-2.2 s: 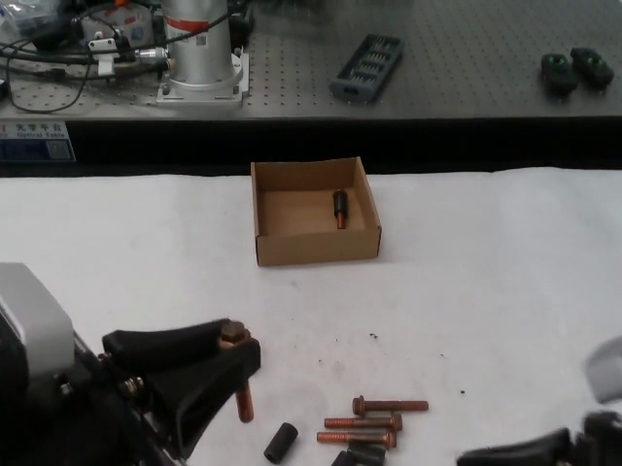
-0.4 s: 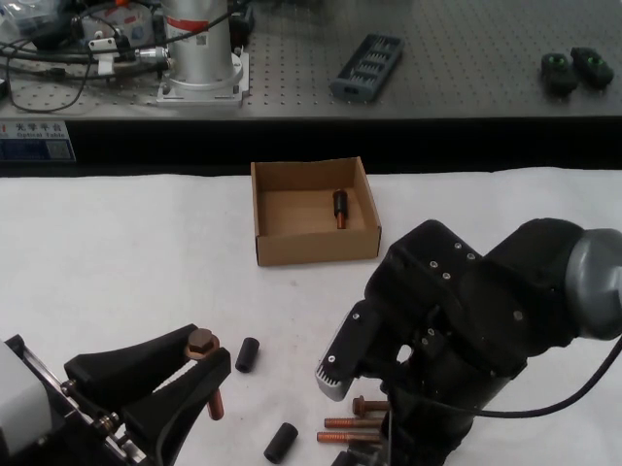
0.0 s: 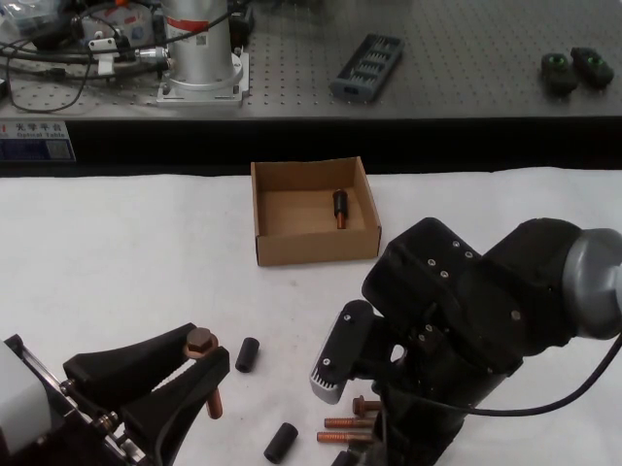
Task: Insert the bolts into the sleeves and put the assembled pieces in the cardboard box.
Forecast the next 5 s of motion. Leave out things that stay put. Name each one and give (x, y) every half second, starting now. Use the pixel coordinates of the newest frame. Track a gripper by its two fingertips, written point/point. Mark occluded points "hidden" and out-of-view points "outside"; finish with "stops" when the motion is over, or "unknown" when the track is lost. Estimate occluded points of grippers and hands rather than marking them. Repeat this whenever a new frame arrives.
copper bolt: (206, 371) (206, 371) (206, 371) (206, 371) (205, 371) (203, 371) (189, 368) (188, 359) (213, 343) (281, 392) (360, 406)
black sleeve: (366, 453) hidden hidden hidden hidden hidden hidden (365, 350) (370, 388) (371, 416) (374, 414)
black sleeve: (342, 462) (342, 462) (336, 463) (327, 463) (322, 463) stops
robot's left gripper: (193, 344)/(215, 362) (193, 344)/(215, 362) (193, 344)/(215, 362) (193, 344)/(215, 362) (193, 344)/(215, 362) (192, 345)/(214, 362) (175, 342)/(198, 357) (173, 333)/(196, 349) (191, 321)/(213, 339) (254, 348)/(270, 383) (355, 370)/(368, 405)
robot's right gripper: (386, 452)/(394, 431) (367, 464)/(374, 443) (356, 458)/(361, 443) (351, 464)/(357, 448) outside/(356, 450) outside/(360, 457) (367, 421)/(374, 411) (371, 364)/(380, 355) (371, 397)/(379, 385) (375, 424)/(380, 410) (374, 422)/(378, 407)

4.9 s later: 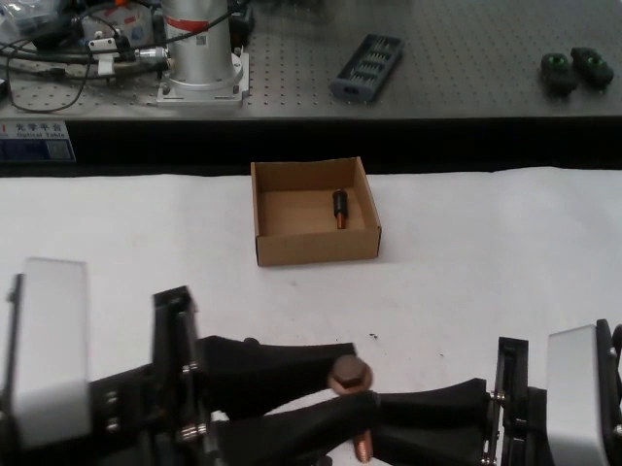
copper bolt: (356, 405) (379, 411) (373, 403) (372, 399) (370, 395) (364, 397) (367, 391) (367, 386) stops
black sleeve: (374, 414) hidden hidden hidden hidden hidden hidden hidden hidden (367, 440) (367, 440)
robot's left gripper: (343, 371)/(355, 407) (376, 379)/(388, 412) (374, 372)/(387, 405) (374, 369)/(387, 403) (373, 361)/(386, 395) (373, 366)/(386, 399) (373, 368)/(386, 401) (370, 341)/(384, 374) (371, 344)/(385, 378) (369, 343)/(384, 376) (371, 356)/(385, 388)
robot's right gripper: (374, 422)/(378, 407) (372, 423)/(376, 407) (370, 427)/(374, 411) (369, 431)/(373, 415) (368, 434)/(371, 418) (368, 433)/(371, 416) (371, 441)/(375, 425) (371, 442)/(375, 425) (371, 442)/(374, 426) (370, 451)/(372, 433) (370, 451)/(372, 433)

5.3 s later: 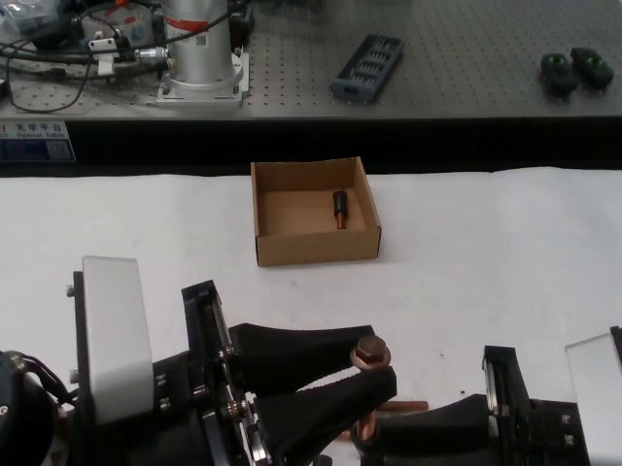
copper bolt: (368, 384) (368, 376) (368, 368) (367, 360) (367, 380) (366, 399) (365, 418) (369, 422) (372, 426) (375, 423) (396, 316)
black sleeve: (367, 440) (369, 434) (371, 427) (373, 421) (373, 424) (373, 427) (373, 429) (374, 427) (374, 426) (375, 422) (395, 312)
robot's left gripper: (371, 357)/(385, 388) (369, 360)/(383, 389) (367, 356)/(381, 385) (362, 328)/(378, 355) (369, 336)/(384, 366) (362, 393)/(374, 424) (361, 398)/(372, 430) (359, 395)/(373, 433) (355, 389)/(381, 462) (348, 382)/(364, 431) (246, 373)/(247, 374)
robot's right gripper: (370, 451)/(372, 433) (372, 459)/(374, 441) (372, 453)/(375, 436) (373, 433)/(376, 415) (374, 434)/(376, 415) (375, 437)/(377, 418) (374, 439)/(376, 419) (374, 439)/(376, 420) (374, 435)/(376, 416) (378, 422)/(382, 407) (385, 307)/(395, 299)

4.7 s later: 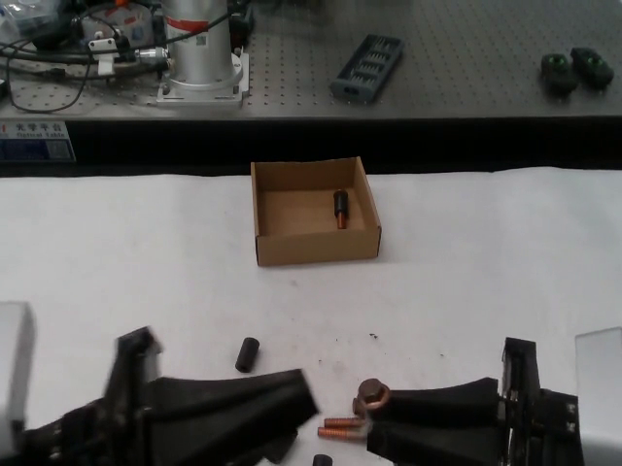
copper bolt: (376, 420) (409, 246) (420, 147) (388, 134) (354, 163) (344, 184) (353, 207) (351, 208) hidden (336, 209) (339, 209)
black sleeve: (376, 419) (408, 241) (416, 135) (384, 124) (351, 155) (342, 175) (352, 201) (349, 202) hidden (334, 204) (337, 204)
copper bolt with black sleeve: (340, 209) (340, 209) (340, 209) (340, 209) (340, 209) (340, 209) (299, 227) (277, 235) stops
robot's left gripper: (305, 391)/(306, 394) (234, 365)/(235, 366) (226, 374)/(227, 374) (221, 370)/(222, 370) (221, 370)/(222, 370) (221, 370)/(222, 370) (221, 370)/(222, 370) (214, 365)/(215, 366) (213, 365)/(214, 365) (225, 373)/(251, 392) (304, 339)/(326, 361)
robot's right gripper: (379, 417)/(384, 402) (404, 217)/(416, 211) (414, 136)/(426, 133) (386, 137)/(396, 135) (355, 151)/(363, 150) (344, 176)/(352, 175) (329, 176)/(351, 174) (322, 155)/(345, 152) (336, 250)/(360, 243) (424, 282)/(430, 278) (486, 384)/(488, 382)

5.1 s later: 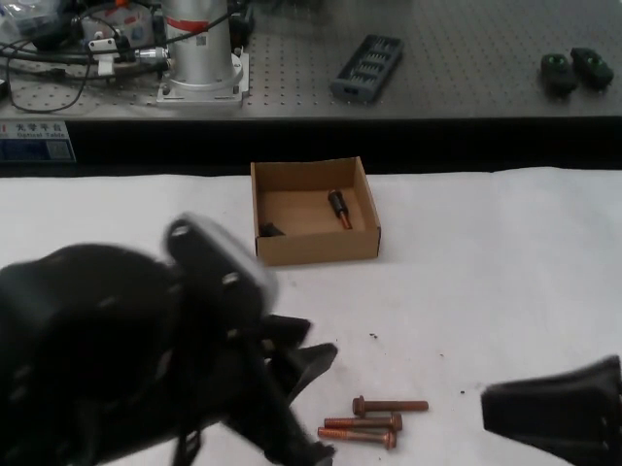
robot's left gripper: (331, 341)/(345, 356) (358, 371)/(365, 387) (350, 362)/(353, 391) (367, 384)/(366, 415) (367, 423)/(365, 448) (382, 423)/(380, 448) (386, 433)/(386, 458) (385, 438)/(385, 463) (380, 427)/(380, 460) (375, 421)/(375, 455) (389, 414)/(390, 447)
robot's right gripper: (493, 394)/(496, 391) outside/(517, 464) outside outside/(509, 462) (508, 464)/(509, 461) (510, 458)/(512, 453) (519, 429)/(521, 425) (523, 423)/(524, 418) (521, 426)/(523, 421) stops

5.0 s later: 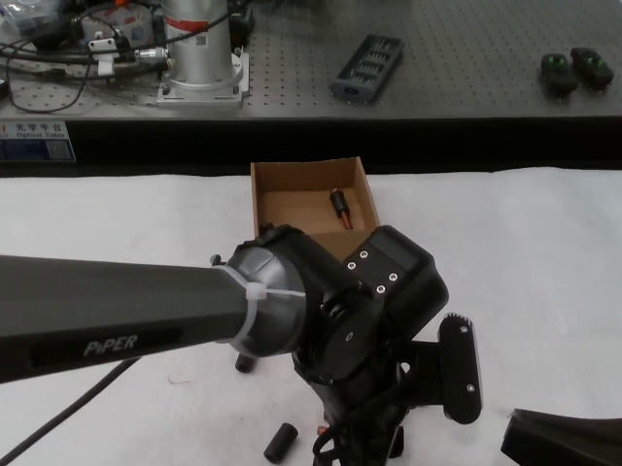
copper bolt: (359, 437) (359, 439) (353, 432) (347, 425) (342, 399) (342, 297) (281, 304) (206, 371) (182, 393) (177, 401) (174, 406)
robot's left gripper: (389, 414)/(390, 447) (378, 408)/(379, 440) (375, 433)/(377, 464) (374, 448)/(374, 458) (352, 392)/(355, 400) (382, 247)/(390, 254) (268, 292)/(279, 300) (197, 360)/(208, 367) (176, 383)/(186, 390) (176, 390)/(186, 398) (173, 392)/(183, 399)
robot's right gripper: (519, 430)/(521, 425) (518, 432)/(520, 427) (518, 432)/(520, 427) (518, 433)/(520, 428) (515, 440)/(517, 435) (519, 444)/(521, 440) outside (426, 432)/(429, 430) (370, 417)/(377, 415) (328, 389)/(359, 400) (322, 418)/(352, 429)

